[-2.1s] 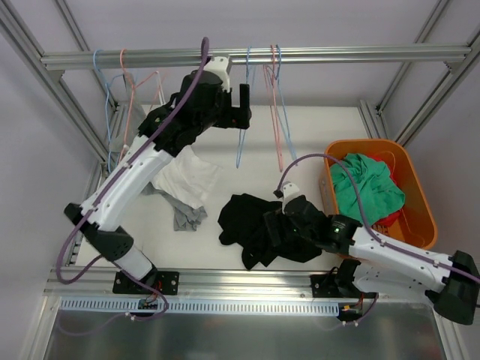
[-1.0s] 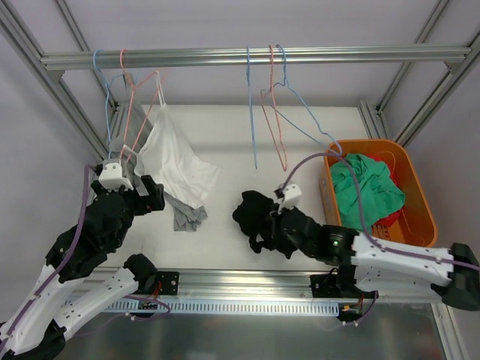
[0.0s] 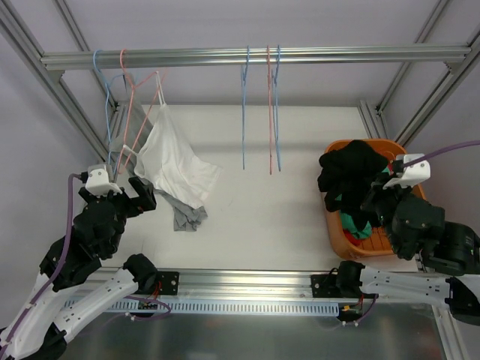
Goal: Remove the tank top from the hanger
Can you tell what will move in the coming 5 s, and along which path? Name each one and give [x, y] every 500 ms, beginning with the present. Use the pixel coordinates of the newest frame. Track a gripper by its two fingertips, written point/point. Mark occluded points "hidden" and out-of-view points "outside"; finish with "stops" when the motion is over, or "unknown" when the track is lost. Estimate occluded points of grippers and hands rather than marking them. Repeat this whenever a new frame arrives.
black tank top: [353, 180] [381, 182] [367, 201] stops
white tank top: [177, 165] [177, 165] [177, 165] [177, 165] [178, 165] [182, 165] [187, 165] [195, 171] [194, 207] [204, 221] [203, 221]
pink wire hanger: [139, 106] [139, 106] [139, 106] [139, 106] [140, 107] [150, 111] [165, 119] [180, 140] [183, 207] [192, 241] [192, 237]
robot's left gripper: [119, 189]/[150, 183] [121, 189]/[152, 184] [119, 174]/[151, 172] [125, 100]/[163, 98] [126, 98]/[149, 97] [149, 102]/[149, 102] [161, 97]/[161, 97] [178, 131]/[179, 131] [188, 219]/[188, 219] [195, 240]/[195, 240] [195, 234]/[195, 235]
robot's right gripper: [363, 173]/[364, 173] [386, 172]/[387, 172] [361, 191]/[375, 200] [364, 164]/[391, 177] [314, 182]/[330, 175] [309, 189]/[324, 179] [305, 191]/[319, 180] [303, 193]/[315, 181] [268, 237]/[274, 223] [243, 236]/[252, 227] [238, 222]/[248, 214]

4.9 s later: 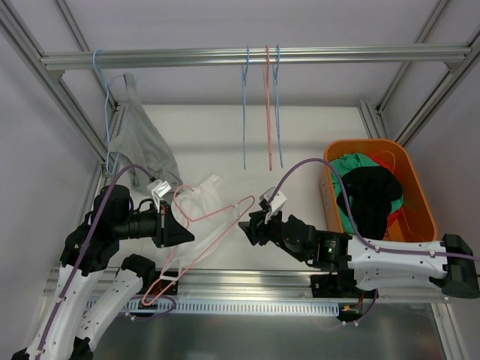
white tank top: [203, 221] [203, 221] [204, 219] [247, 225] [300, 235] [306, 257] [297, 259] stops
pink wire hanger: [192, 237] [192, 236] [193, 235] [228, 201] [304, 146] [255, 107] [190, 154] [217, 132] [220, 111] [230, 107] [231, 107]
robot's left gripper: [194, 235]/[195, 235] [195, 234]/[195, 234] [195, 233]/[195, 234] [198, 207]/[198, 208] [296, 152]/[297, 153] [230, 131]/[230, 132] [190, 175]/[191, 175] [219, 131]/[220, 131] [225, 97]/[225, 97] [233, 98]/[234, 98] [209, 109]/[239, 112]
robot's right gripper: [239, 223]/[249, 215] [237, 212]/[244, 207] [255, 198]/[255, 198] [323, 173]/[323, 173] [361, 173]/[361, 173] [280, 225]/[280, 225] [274, 235]/[294, 220] [287, 233]/[311, 221] [292, 234]/[315, 222] [292, 237]/[315, 225] [289, 245]/[312, 232]

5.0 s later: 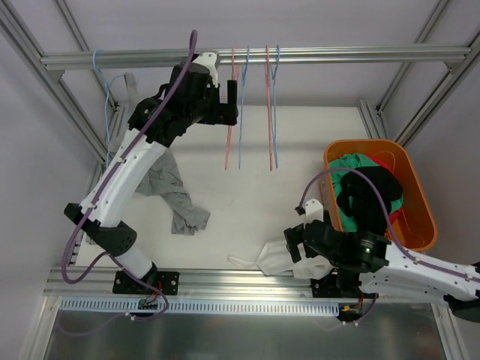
black tank top: [367, 201] [367, 201] [367, 201] [367, 201] [368, 203] [370, 210] stops
white tank top: [297, 259] [290, 261] [286, 253] [330, 203] [371, 172] [368, 180] stops
grey tank top: [156, 166] [156, 166] [156, 166] [156, 166] [156, 166] [156, 166] [156, 166] [157, 167] [160, 168] [167, 174] [181, 201]
blue wire hanger: [114, 111] [114, 111] [114, 111] [114, 111] [114, 111] [114, 111] [114, 111] [116, 110] [119, 108] [137, 125] [174, 186]
robot's left gripper: [206, 109]/[237, 112] [151, 148]/[184, 149] [132, 176]/[164, 178] [125, 186]/[157, 185] [128, 186]/[160, 185] [108, 151]/[144, 146] [70, 104]/[112, 93] [107, 109]/[117, 106] [121, 104]/[121, 104] [131, 112]/[132, 112] [183, 209]/[184, 209]
robot's right gripper: [288, 246]/[312, 234] [283, 260]/[306, 252] [279, 248]/[280, 248] [348, 190]/[348, 190] [372, 164]/[372, 164] [359, 161]/[383, 175] [350, 162]/[376, 173] [322, 176]/[341, 177] [319, 178]/[337, 178] [317, 179]/[333, 177] [296, 209]/[307, 200]

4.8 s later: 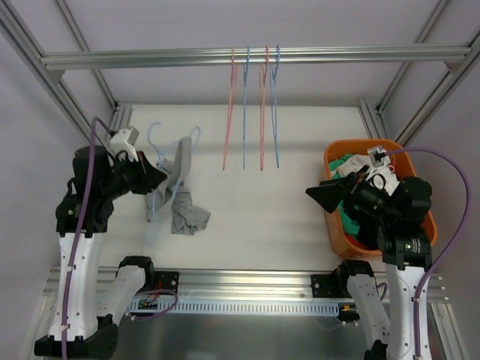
grey tank top: [178, 193] [188, 216] [197, 234] [199, 234] [214, 234] [228, 239] [259, 248] [255, 254] stops
blue wire hanger: [167, 174] [187, 210] [203, 238] [204, 237] [209, 226] [220, 176] [225, 97] [167, 147] [191, 157] [197, 107] [206, 107]
robot's left gripper: [166, 174]/[166, 174] [197, 236]/[197, 236] [201, 237]/[201, 237] [202, 236]/[202, 236] [201, 236]/[202, 236] [203, 183]/[203, 184] [217, 121]/[217, 122] [152, 173]/[153, 174] [193, 162]/[193, 162] [199, 102]/[200, 102] [206, 102]/[207, 102]
robot's right gripper: [307, 190]/[320, 183] [274, 238]/[282, 230] [246, 229]/[257, 220] [241, 215]/[242, 215] [283, 193]/[283, 193] [294, 196]/[294, 196] [286, 214]/[286, 214] [275, 240]/[292, 224] [280, 236]/[300, 223] [287, 237]/[306, 223] [283, 241]/[302, 228]

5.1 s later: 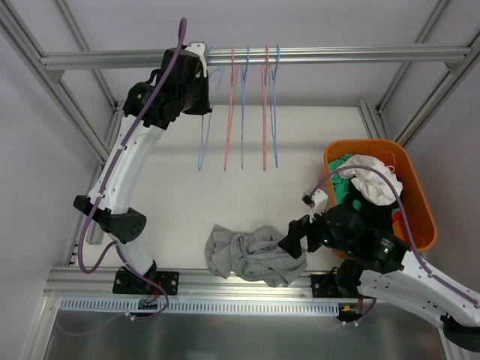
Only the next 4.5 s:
grey tank top: [255, 254] [254, 254] [240, 256] [283, 232] [345, 195] [357, 185] [354, 182] [355, 179] stops
robot's left gripper: [208, 105]/[209, 105] [166, 127]/[199, 126] [132, 188]/[164, 184] [133, 200]/[164, 195] [131, 200]/[161, 194] [131, 199]/[161, 194] [131, 198]/[161, 193] [118, 197]/[147, 185] [116, 195]/[146, 186] [105, 205]/[138, 200]
robot's right gripper: [279, 243]/[298, 230] [259, 258]/[278, 242] [252, 255]/[253, 255] [283, 219]/[285, 219] [363, 180]/[365, 179] [370, 161]/[372, 162] [342, 178]/[350, 182] [360, 150]/[387, 163] [365, 196]/[401, 199] [367, 230]/[403, 230]

